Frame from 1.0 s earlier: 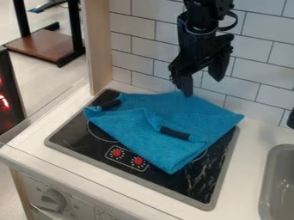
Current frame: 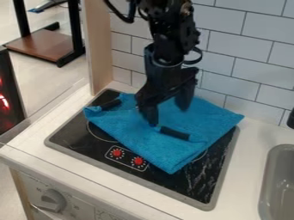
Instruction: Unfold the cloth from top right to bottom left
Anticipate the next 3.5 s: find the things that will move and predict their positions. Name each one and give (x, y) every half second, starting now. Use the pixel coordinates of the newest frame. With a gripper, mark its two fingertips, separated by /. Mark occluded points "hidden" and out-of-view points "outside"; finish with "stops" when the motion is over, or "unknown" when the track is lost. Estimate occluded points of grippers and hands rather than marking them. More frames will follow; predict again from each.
blue cloth: (166, 126) (167, 126) (168, 124) (171, 122) (172, 121) (170, 123) (167, 127) (158, 133)
black robot gripper: (153, 126)/(184, 111) (160, 133)/(186, 121) (161, 135)/(181, 124) (167, 129)/(178, 123) (171, 119)/(179, 114) (158, 119)/(166, 115) (125, 142)/(135, 136) (102, 167)/(111, 161)

